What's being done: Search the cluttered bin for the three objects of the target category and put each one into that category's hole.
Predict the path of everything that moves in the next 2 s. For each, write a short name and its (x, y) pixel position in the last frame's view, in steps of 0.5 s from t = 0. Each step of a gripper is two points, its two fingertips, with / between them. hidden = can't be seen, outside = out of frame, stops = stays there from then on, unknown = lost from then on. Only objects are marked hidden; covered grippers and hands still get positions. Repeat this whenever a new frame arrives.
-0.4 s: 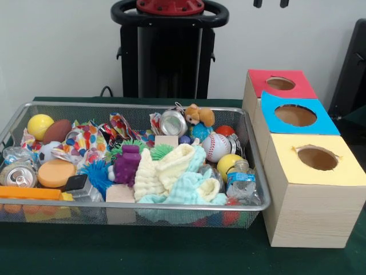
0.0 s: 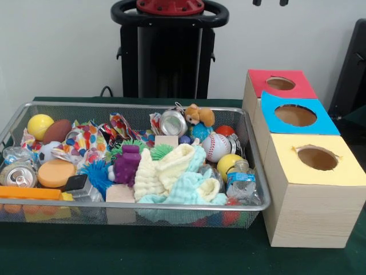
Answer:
gripper: (276, 6)/(258, 6) (270, 12)/(251, 12) (255, 26)/(236, 26) (243, 39)/(224, 37) (221, 68)/(202, 65)

